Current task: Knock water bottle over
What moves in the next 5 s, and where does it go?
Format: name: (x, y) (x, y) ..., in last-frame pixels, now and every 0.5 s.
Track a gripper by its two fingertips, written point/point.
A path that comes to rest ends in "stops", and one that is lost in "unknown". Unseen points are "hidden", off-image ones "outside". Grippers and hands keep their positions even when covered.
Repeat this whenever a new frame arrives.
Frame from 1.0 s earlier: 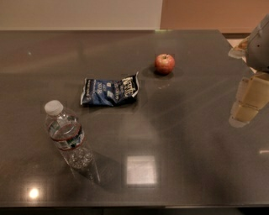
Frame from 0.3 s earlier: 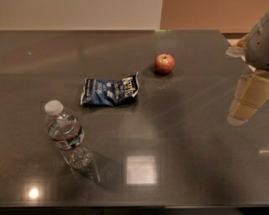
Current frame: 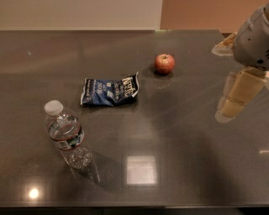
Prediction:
clear plastic water bottle: (69, 136) (69, 136) (69, 136) (69, 136) (69, 136) (69, 136) (69, 136) (69, 136) (67, 133) (80, 119) (108, 103)
robot gripper: (221, 119)/(214, 51) (200, 120)/(190, 52) (163, 128)/(153, 62) (129, 139)/(121, 72) (104, 149)/(98, 79) (84, 156)/(80, 84) (70, 160)/(70, 89) (58, 158)/(62, 97) (50, 144)/(58, 108) (65, 127)/(72, 96) (95, 109)/(100, 82)

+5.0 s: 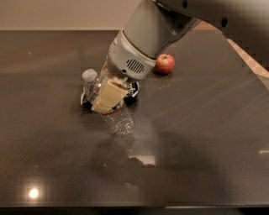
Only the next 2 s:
clear plastic water bottle: (108, 103) (136, 98) (153, 103) (157, 110) (158, 115)
robot gripper: (95, 109)/(100, 82) (126, 106)/(126, 79) (147, 111)/(143, 83) (148, 122)/(143, 94) (148, 131)/(143, 103)

